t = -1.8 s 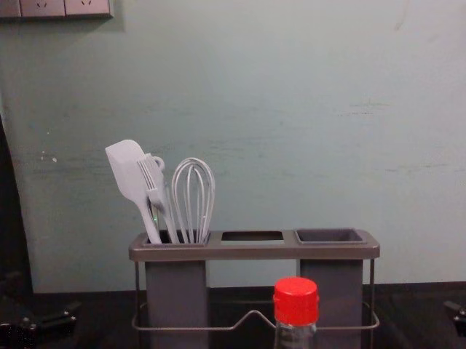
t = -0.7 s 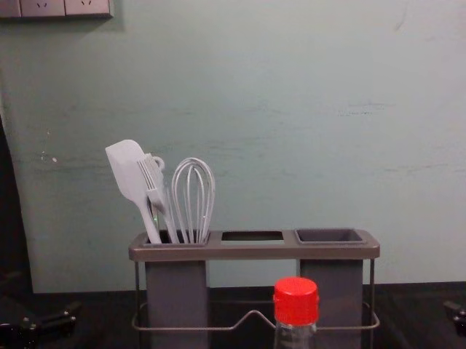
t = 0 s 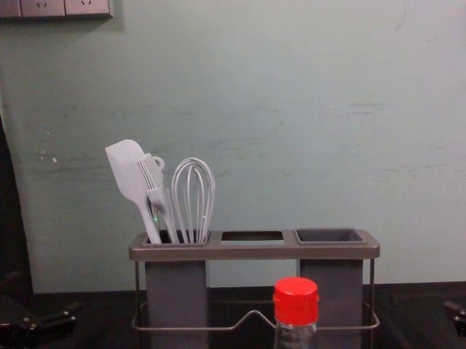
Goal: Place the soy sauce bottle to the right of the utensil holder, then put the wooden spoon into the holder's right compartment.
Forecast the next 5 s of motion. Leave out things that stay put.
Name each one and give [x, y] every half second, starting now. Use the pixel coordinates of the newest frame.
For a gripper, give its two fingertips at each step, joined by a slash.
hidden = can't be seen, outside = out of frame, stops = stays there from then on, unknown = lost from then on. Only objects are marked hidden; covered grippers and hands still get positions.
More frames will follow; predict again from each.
robot's right gripper: [451, 310]/outside [452, 293]/outside [461, 284]/outside outside outside outside outside/[407, 307] outside/[344, 309] [282, 343]/[317, 294] [258, 337]/[296, 292] [259, 335]/[295, 292]

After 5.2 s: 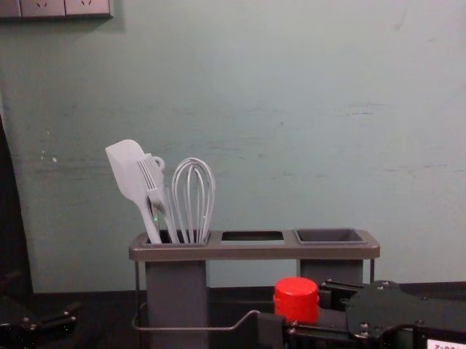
soy sauce bottle with red cap: [296, 327] [300, 325] [287, 314] [369, 314] [462, 327] hidden hidden hidden hidden hidden hidden
robot's right gripper: [262, 330]/[291, 295] [272, 320]/[286, 302] [257, 305]/[271, 286] [336, 307]/[349, 288] [460, 286]/outside outside outside outside outside outside [437, 216]/[452, 207]

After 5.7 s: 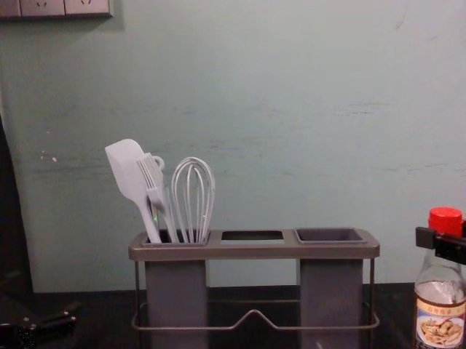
soy sauce bottle with red cap: [441, 289] [435, 297] stops
robot's right gripper: [421, 235]/[435, 226] [415, 247]/[429, 238] [411, 252]/[425, 243] [411, 254]/[425, 244] [402, 261]/[433, 240] [402, 260]/[439, 235] [431, 230]/outside [451, 203]/outside [452, 217]/outside [444, 293]/outside outside

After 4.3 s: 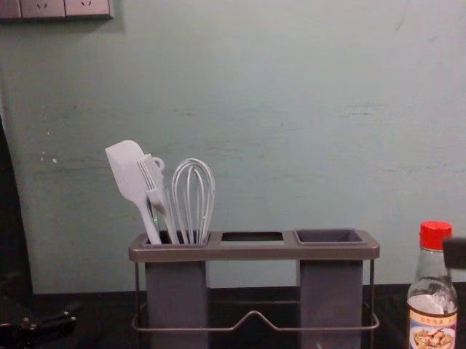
robot's right gripper: [448, 254]/outside outside/[464, 316] outside outside outside outside outside outside outside outside outside

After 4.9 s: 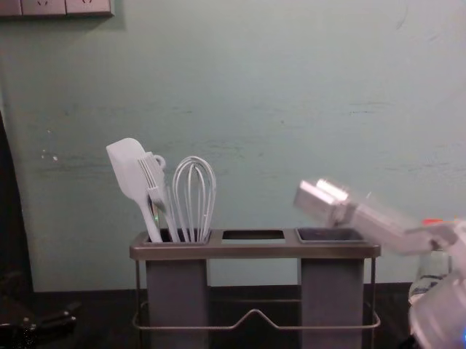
wooden spoon: hidden [339, 318] [376, 225] [355, 128] [325, 97] [311, 121] [311, 141] [320, 159] [329, 178] [336, 201] [331, 223]
robot's right gripper: outside [297, 336]/[342, 306] [319, 171]/[364, 147] [307, 46]/[355, 29] [280, 45]/[324, 31] [263, 75]/[303, 61] [263, 94]/[302, 79] [276, 116]/[315, 101] [295, 132]/[333, 116] [304, 153]/[342, 136] [298, 183]/[336, 163]

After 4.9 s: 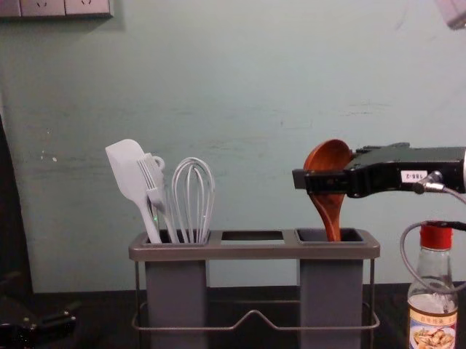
wooden spoon: [331, 222] [328, 229] [317, 236] [311, 238] stops
robot's right gripper: [299, 179]/[336, 160] [295, 191]/[332, 170] [293, 192]/[335, 169] [293, 192]/[337, 167] [329, 166]/[386, 142] [410, 225]/outside [432, 302]/outside [436, 291]/outside stops

